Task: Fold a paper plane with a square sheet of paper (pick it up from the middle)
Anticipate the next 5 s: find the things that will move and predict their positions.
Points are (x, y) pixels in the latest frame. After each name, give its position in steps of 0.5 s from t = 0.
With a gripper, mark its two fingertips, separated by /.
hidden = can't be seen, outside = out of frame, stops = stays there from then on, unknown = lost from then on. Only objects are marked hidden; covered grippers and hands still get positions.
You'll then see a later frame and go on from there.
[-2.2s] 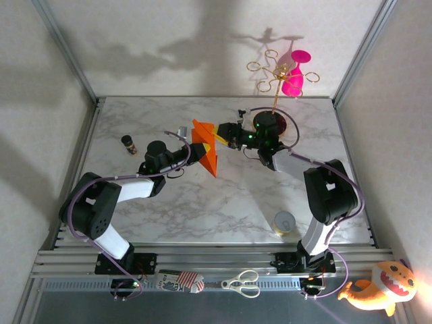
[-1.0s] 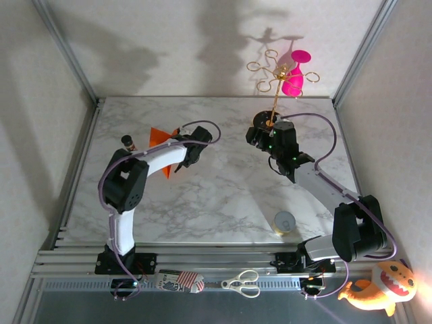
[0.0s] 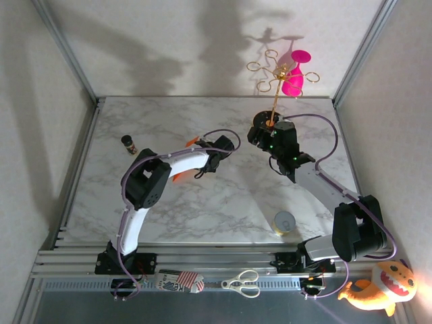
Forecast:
orange folded paper: (190, 158) (192, 161) (193, 161) (200, 164) (213, 169) stops
robot's left gripper: (195, 162)/(203, 163) (202, 164)/(209, 163) (184, 164)/(188, 163) (192, 168)/(196, 167) (206, 175)/(209, 175) (206, 174)/(210, 173) (204, 177)/(207, 176) stops
robot's right gripper: (253, 132)/(269, 138) (252, 133)/(266, 140) (248, 136)/(261, 143) (245, 139)/(258, 146) (240, 151)/(249, 159) (227, 173)/(233, 180) (224, 172)/(231, 178) (220, 172)/(226, 178) (217, 173)/(223, 179) (214, 171)/(218, 176) (217, 174)/(218, 175)

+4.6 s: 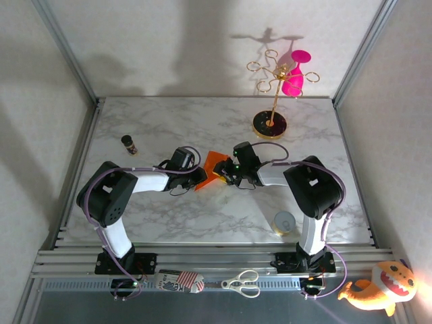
orange folded paper: (213, 169) (213, 169) (225, 161) (230, 161) (231, 163) (230, 166) (232, 169) stops
robot's left gripper: (202, 179)/(205, 177) (202, 178)/(205, 176) (207, 166)/(217, 167) (215, 170)/(225, 178) (218, 174)/(225, 181) (221, 177)/(223, 180) (224, 182)/(224, 182) (225, 180)/(225, 180) stops
robot's right gripper: (214, 172)/(218, 177) (218, 174)/(218, 174) (228, 164)/(228, 164) (232, 167)/(232, 167) (232, 168)/(233, 168) (231, 169)/(233, 171) (233, 164)/(241, 176) (242, 159)/(252, 169) (240, 168)/(251, 174) (236, 167)/(246, 172) (234, 167)/(247, 173)

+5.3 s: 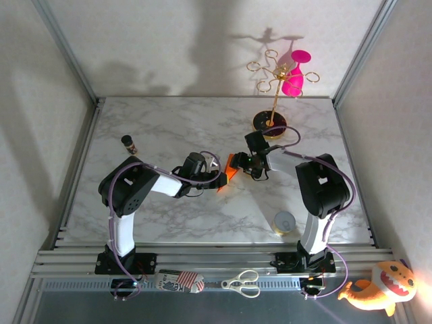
robot's right gripper: (234, 167)/(247, 173) (234, 168)/(248, 174) (233, 167)/(247, 174) (233, 169)/(246, 174) (232, 171)/(247, 174) (231, 169)/(247, 173) (228, 167)/(236, 170) (223, 169)/(228, 171) stops

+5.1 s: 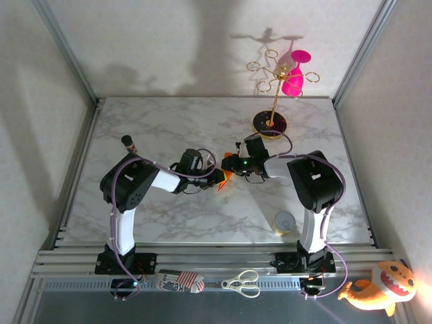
robot's left gripper: (225, 180)/(226, 179) (223, 182)/(224, 181) (222, 183)/(223, 183) (215, 187)/(217, 186) (227, 175)/(228, 175) (228, 180)/(228, 180) (227, 181)/(228, 181) (226, 183)/(227, 183) (225, 183)/(226, 183) (224, 185)/(224, 185) (219, 190)/(219, 190)

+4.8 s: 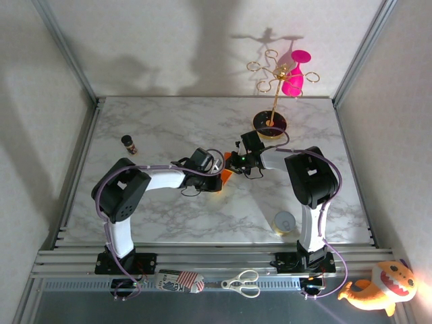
robot's left gripper: (221, 188)/(221, 188) (218, 188)/(218, 188) (226, 181)/(226, 181) (224, 188)/(224, 188) (214, 198)/(214, 198) (223, 179)/(224, 179) (224, 179)/(224, 179) (223, 180)/(223, 180) (223, 180)/(223, 180) (223, 178)/(223, 178) (220, 182)/(220, 182)

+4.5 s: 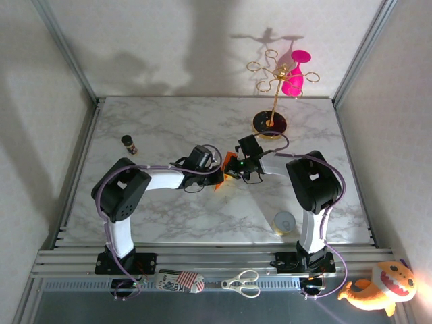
robot's left gripper: (223, 178)/(223, 178) (220, 182)/(220, 182) (220, 182)/(220, 182) (219, 182)/(219, 182) (219, 182)/(219, 182) (219, 182)/(219, 182) (219, 182)/(219, 182) (215, 177)/(220, 177) (168, 153)/(186, 147) (161, 154)/(181, 147) (161, 154)/(181, 147)
robot's right gripper: (225, 174)/(226, 174) (225, 174)/(225, 174) (223, 176)/(224, 176) (237, 165)/(237, 165) (250, 153)/(250, 153) (238, 153)/(238, 154) (245, 157)/(245, 157) (249, 151)/(254, 153) (228, 162)/(241, 166) (221, 169)/(232, 173) (227, 170)/(233, 172)

